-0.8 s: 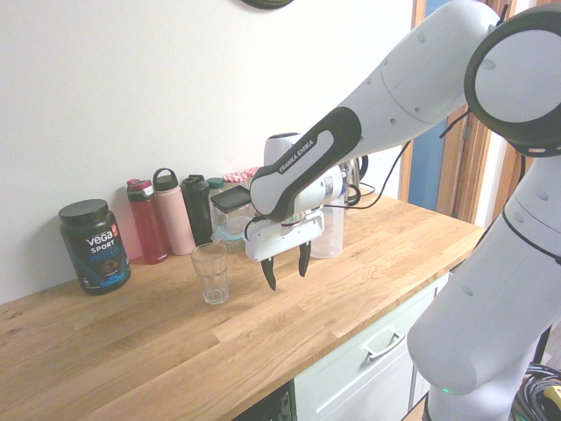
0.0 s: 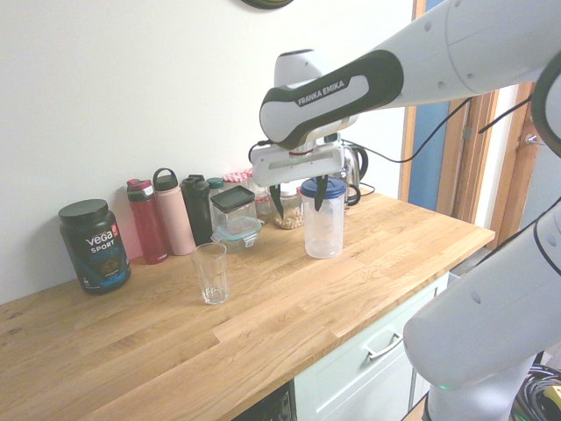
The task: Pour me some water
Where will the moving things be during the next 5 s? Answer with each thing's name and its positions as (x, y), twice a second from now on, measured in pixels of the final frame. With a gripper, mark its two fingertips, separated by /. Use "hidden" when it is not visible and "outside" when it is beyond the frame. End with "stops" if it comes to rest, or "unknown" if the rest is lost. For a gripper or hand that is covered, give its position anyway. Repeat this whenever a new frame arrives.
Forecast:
clear plastic pitcher with blue lid: (323, 218) (323, 218) (323, 218) (323, 218) (323, 218) (323, 219) (320, 218) (328, 190) (300, 198) (271, 209) (257, 221)
Franka two-finger gripper: (282, 218)/(317, 210) (304, 217)/(339, 212) (315, 220)/(346, 215) (316, 223)/(345, 217) (319, 223)/(343, 218) (325, 226)/(338, 222) (327, 226)/(338, 222) (339, 193)/(347, 191) (317, 195)/(323, 191) (295, 200)/(298, 195) (281, 206)/(283, 202)

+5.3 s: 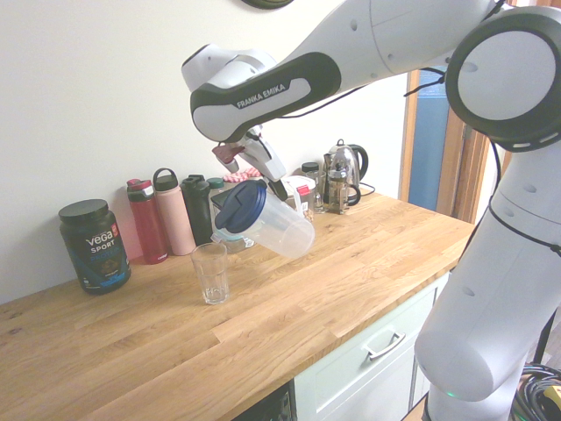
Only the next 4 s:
clear plastic pitcher with blue lid: (264, 219) (257, 220) (256, 222) (254, 222) (270, 194) (286, 175) (320, 188) (321, 199) (322, 208)
Franka two-finger gripper: (284, 200)/(287, 196) (271, 202)/(273, 198) (267, 204)/(270, 201) (267, 205)/(269, 202) (288, 179)/(291, 176) (304, 163)/(307, 159) (336, 182)/(341, 178) (333, 200)/(339, 197) (333, 212)/(340, 210)

